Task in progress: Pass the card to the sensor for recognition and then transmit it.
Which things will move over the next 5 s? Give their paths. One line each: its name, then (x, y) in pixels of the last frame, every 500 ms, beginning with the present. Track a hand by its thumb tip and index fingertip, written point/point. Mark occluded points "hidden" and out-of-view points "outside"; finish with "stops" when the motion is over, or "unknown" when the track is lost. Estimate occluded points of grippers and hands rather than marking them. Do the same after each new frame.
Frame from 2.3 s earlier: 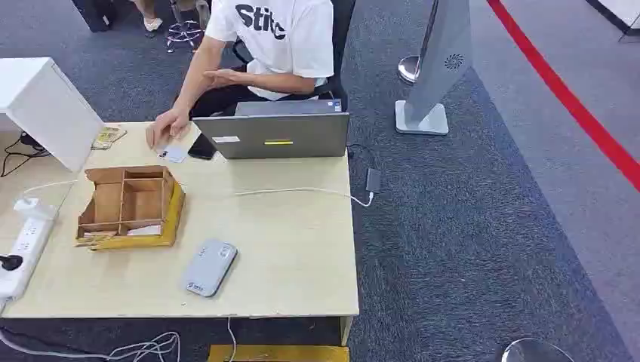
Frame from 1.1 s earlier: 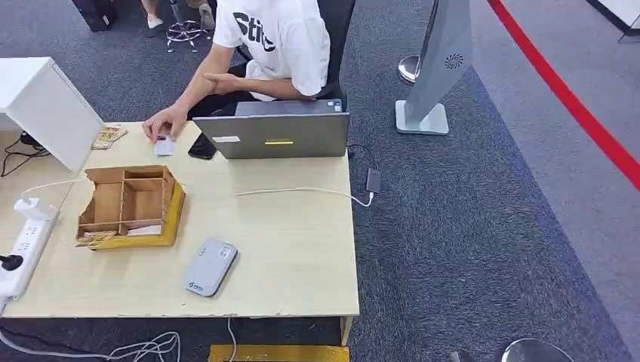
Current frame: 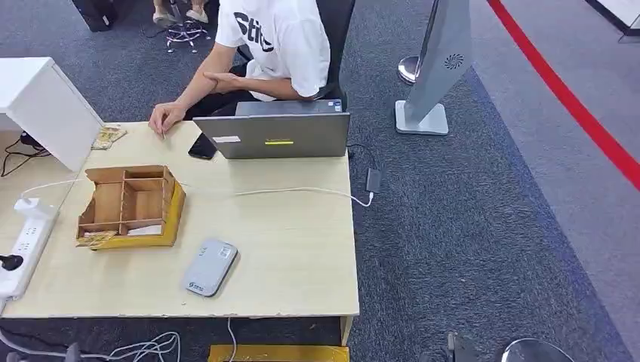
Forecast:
white ID card: (163, 132) (161, 135) (159, 138) (160, 145) (136, 139) (123, 135) (134, 160) (172, 219) (207, 275) (178, 260) (163, 243)
left robot hand: (74, 345)/(14, 354) (107, 288)/(49, 273) (140, 230)/(85, 192) (162, 179)/(115, 121) (144, 149)/(109, 83) (129, 139)/(121, 117) (140, 163)/(136, 154) (179, 223)/(178, 214) (216, 282)/(218, 270) (190, 266)/(190, 255) (171, 247)/(168, 237)
right robot hand: outside outside outside (388, 338)/(405, 321) (380, 331)/(396, 317) (377, 330)/(394, 316) (380, 332)/(397, 318) (386, 338)/(402, 323) (391, 344)/(406, 329) (389, 343)/(405, 328) (386, 341)/(402, 327)
human hand on the left: (165, 129)/(159, 132) (167, 131)/(158, 133) (168, 133)/(157, 134) (172, 139)/(158, 140) (142, 132)/(147, 137) (128, 125)/(137, 132) (226, 109)/(228, 117) (303, 99)/(299, 108) (302, 101)/(297, 110) (294, 101)/(288, 111) (295, 103)/(289, 112)
human hand on the right: (205, 74)/(204, 89) (208, 74)/(204, 88) (211, 74)/(203, 87) (214, 75)/(204, 86) (211, 75)/(202, 84) (206, 73)/(199, 82) (212, 78)/(203, 83) (217, 82)/(207, 84) stops

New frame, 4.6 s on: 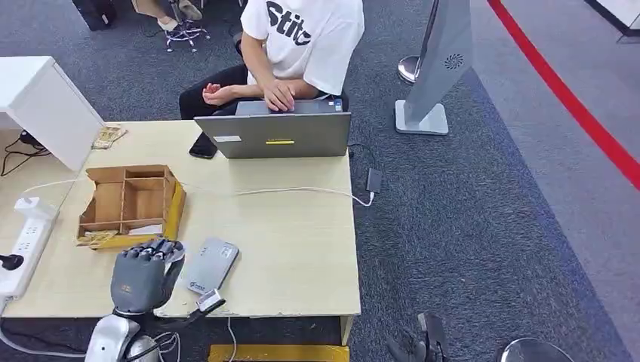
white ID card: (166, 252) (162, 241) (175, 262) (161, 239) (132, 205) (111, 170) (133, 157) (154, 144) stops
left robot hand: (181, 257)/(179, 246) (168, 245)/(165, 235) (187, 263)/(185, 253) (169, 242)/(166, 232) (140, 209)/(135, 199) (117, 176)/(110, 160) (131, 173)/(117, 139) (144, 169)/(124, 118) (126, 245)/(135, 194) (83, 258)/(94, 209) (78, 254)/(86, 205)
right robot hand: (388, 342)/(404, 328) (386, 341)/(402, 327) (382, 340)/(399, 325) (382, 340)/(399, 325) (381, 339)/(397, 324) (378, 336)/(394, 321) (376, 334)/(392, 318) (373, 332)/(389, 316) (381, 340)/(396, 324) stops
human hand on the left: (293, 101)/(286, 111) (296, 103)/(290, 112) (299, 101)/(295, 110) (299, 102)/(294, 111) (295, 99)/(290, 109) (271, 98)/(265, 109) (223, 109)/(214, 118) (176, 120)/(164, 128) (301, 91)/(300, 103) (302, 100)/(300, 110) (302, 99)/(300, 109)

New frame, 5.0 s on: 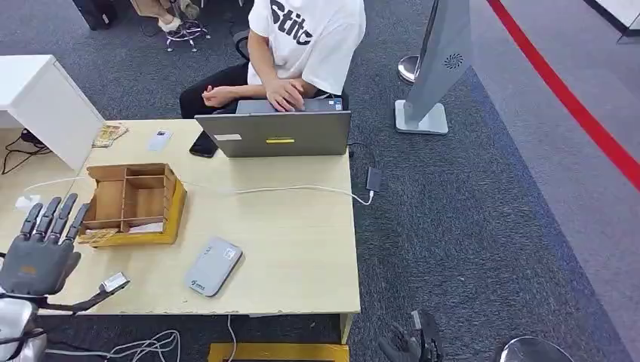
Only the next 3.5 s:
tan key card: (97, 238) (97, 238) (98, 233) (99, 219) (105, 159) (111, 100) (143, 86) (133, 64)
left robot hand: (78, 254)/(86, 205) (90, 248)/(89, 196) (91, 238)/(93, 205) (87, 224)/(88, 212) (90, 166)/(91, 155) (92, 109)/(94, 98) (127, 91)/(127, 80) (138, 128)/(129, 80)
right robot hand: (380, 340)/(396, 325) (376, 338)/(392, 322) (375, 337)/(391, 321) (375, 338)/(391, 322) (374, 337)/(390, 321) (372, 336)/(389, 320) (367, 334)/(383, 318) (366, 335)/(382, 318)
human hand on the left: (302, 99)/(300, 109) (300, 97)/(299, 108) (299, 98)/(297, 109) (283, 98)/(283, 113) (195, 91)/(200, 120) (108, 83)/(117, 128) (131, 84)/(140, 101) (138, 61)/(132, 70)
human hand on the right: (209, 88)/(204, 94) (208, 88)/(203, 94) (209, 88)/(204, 94) (209, 88)/(204, 94) (209, 89)/(204, 95) (209, 90)/(204, 96) (217, 96)/(212, 103) (220, 97)/(215, 104)

